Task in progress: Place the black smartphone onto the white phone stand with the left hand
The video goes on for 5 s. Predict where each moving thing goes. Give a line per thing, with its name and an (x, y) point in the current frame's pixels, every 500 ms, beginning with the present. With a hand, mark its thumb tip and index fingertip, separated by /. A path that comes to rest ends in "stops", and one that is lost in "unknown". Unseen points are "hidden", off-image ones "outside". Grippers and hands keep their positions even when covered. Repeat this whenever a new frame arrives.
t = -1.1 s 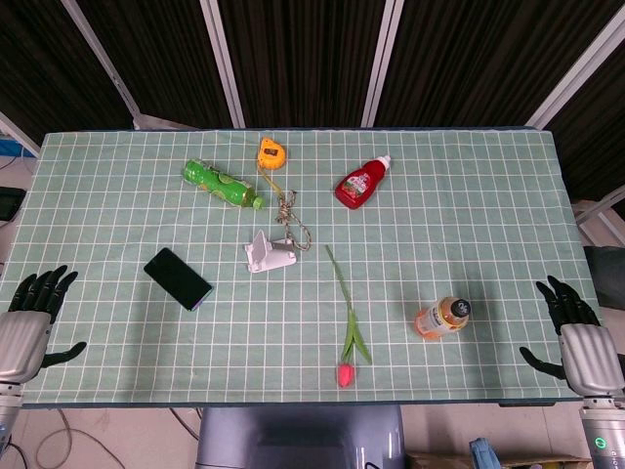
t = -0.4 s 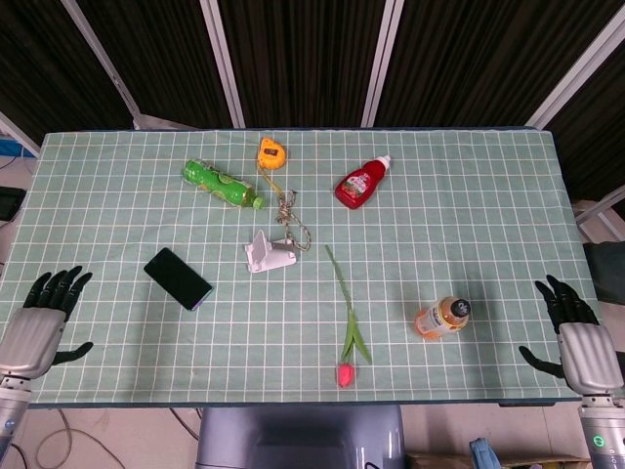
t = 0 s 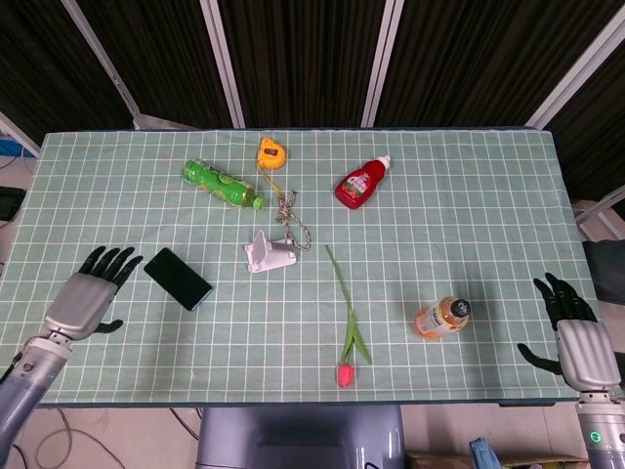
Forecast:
black smartphone: (178, 278) (178, 278) (178, 278) (178, 278) (178, 278) (178, 279) (178, 279) (182, 269) (195, 250) (222, 236) (248, 235)
left robot hand: (123, 322)/(143, 257) (149, 302)/(188, 251) (155, 304)/(189, 263) (161, 303)/(194, 264) (165, 300)/(196, 265) (168, 297)/(196, 266) (168, 296)/(196, 266) (176, 287)/(199, 255) (198, 269)/(207, 233) (233, 254)/(227, 218) (257, 253)/(249, 218)

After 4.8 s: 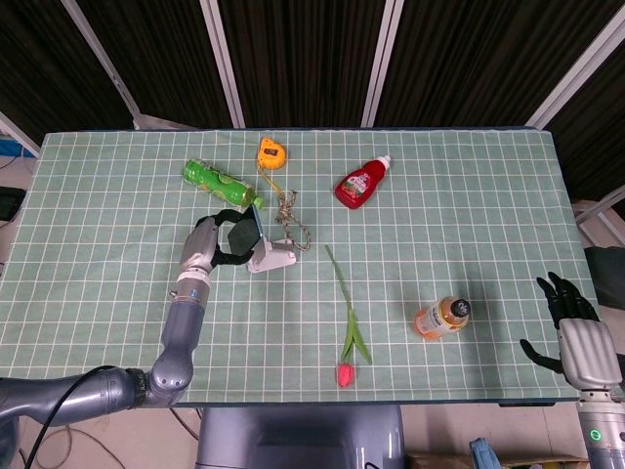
black smartphone: (243, 234) (256, 236) (259, 238) (258, 239) stops
left robot hand: (252, 252)/(244, 217) (264, 255)/(257, 221) (267, 257)/(261, 224) (265, 258)/(260, 225) (264, 258)/(259, 226) (264, 259)/(259, 227) (264, 260)/(259, 227) (260, 258)/(257, 226) (257, 261)/(248, 218) (253, 271)/(240, 214) (239, 273)/(227, 212)

